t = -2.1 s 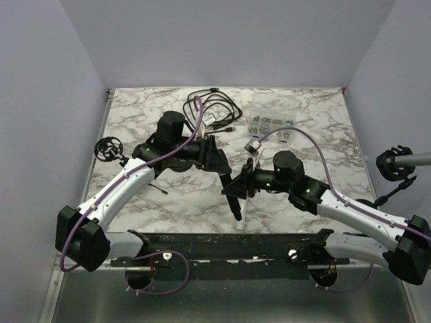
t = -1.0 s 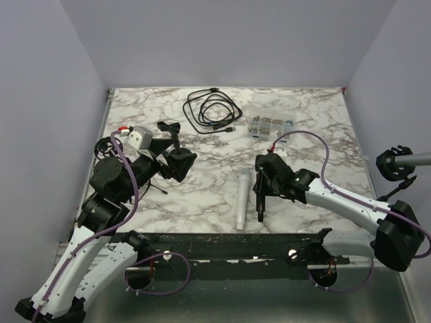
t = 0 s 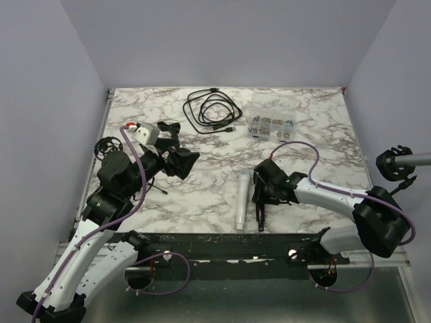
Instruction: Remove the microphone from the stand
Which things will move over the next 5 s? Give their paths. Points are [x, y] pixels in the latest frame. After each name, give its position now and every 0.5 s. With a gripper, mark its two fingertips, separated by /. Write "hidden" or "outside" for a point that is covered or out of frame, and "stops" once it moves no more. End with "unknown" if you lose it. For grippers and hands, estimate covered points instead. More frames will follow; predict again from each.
robot's left gripper: [177, 140]/[198, 152] [177, 140]/[199, 152] [179, 140]/[200, 153] [181, 141]/[201, 154] [179, 140]/[198, 156] [179, 141]/[199, 156] [181, 141]/[200, 156] [182, 141]/[202, 155] [183, 141]/[203, 155] stops
robot's right gripper: [254, 199]/[264, 201] [253, 191]/[271, 194] [280, 162]/[302, 169] [330, 131]/[359, 146] [364, 118]/[391, 137] [398, 119]/[420, 144] [406, 136]/[423, 162] [420, 142]/outside [426, 142]/outside outside outside

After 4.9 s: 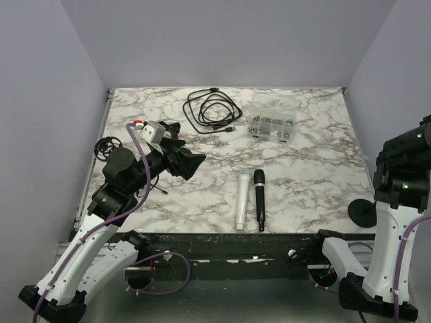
silver microphone: hidden [346, 74] [307, 137] [275, 194] [271, 194] stops
robot's right gripper: outside [339, 71]/[346, 74] [274, 145]/[280, 147] [273, 186]/[280, 187] [270, 186]/[277, 187] [269, 185]/[277, 187] [267, 185]/[284, 187] [270, 164]/[293, 167] [290, 139]/[316, 145] [336, 124]/[366, 136] [367, 129]/[397, 143]

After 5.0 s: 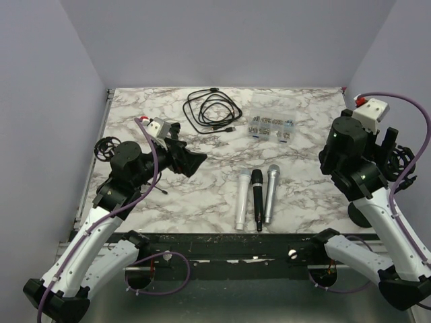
black round-base stand with shock mount: [382, 186] [382, 186] [382, 186] [382, 186] [382, 186] [380, 184] [370, 175] [349, 155] [329, 142] [317, 135] [315, 135]
robot's left gripper: [187, 143]/[206, 154] [188, 144]/[207, 156] [190, 145]/[209, 158] [193, 147]/[211, 161] [201, 154]/[220, 169] [204, 156]/[222, 173] [203, 156]/[222, 173] [202, 155]/[221, 172] [200, 153]/[219, 168] stops
robot's right gripper: [367, 129]/[396, 143] [381, 143]/[410, 156] [376, 152]/[404, 164] [376, 157]/[403, 168] [378, 154]/[404, 163] [380, 150]/[400, 155] [374, 142]/[392, 146] [334, 122]/[350, 122] [314, 112]/[330, 112] [303, 104]/[328, 104] [299, 94]/[330, 97]

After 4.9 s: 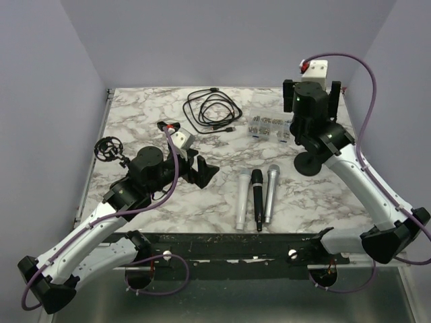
black round-base stand with shock mount: [315, 135] [315, 135] [315, 135] [315, 135] [315, 135] [315, 135] [315, 135] [315, 135] [314, 137] [310, 143] [310, 145]
robot's right gripper: [298, 94]/[329, 96] [347, 79]/[375, 94] [353, 109]/[367, 124] [340, 117]/[349, 128] [335, 119]/[343, 128] [335, 119]/[341, 126] [336, 123]/[341, 128] [335, 123]/[340, 127] [332, 129]/[337, 133] [326, 138]/[331, 142] [322, 137]/[334, 146]

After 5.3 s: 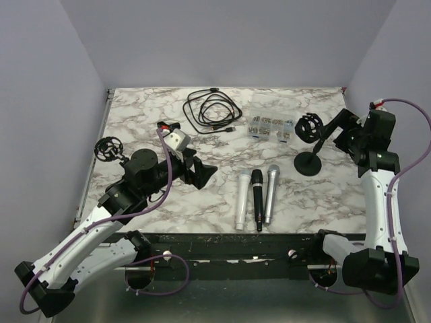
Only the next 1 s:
robot's left gripper: [196, 151]/[216, 166] [162, 147]/[184, 163] [140, 160]/[161, 171]
robot's right gripper: [321, 129]/[341, 142] [302, 134]/[318, 140] [299, 148]/[315, 150]

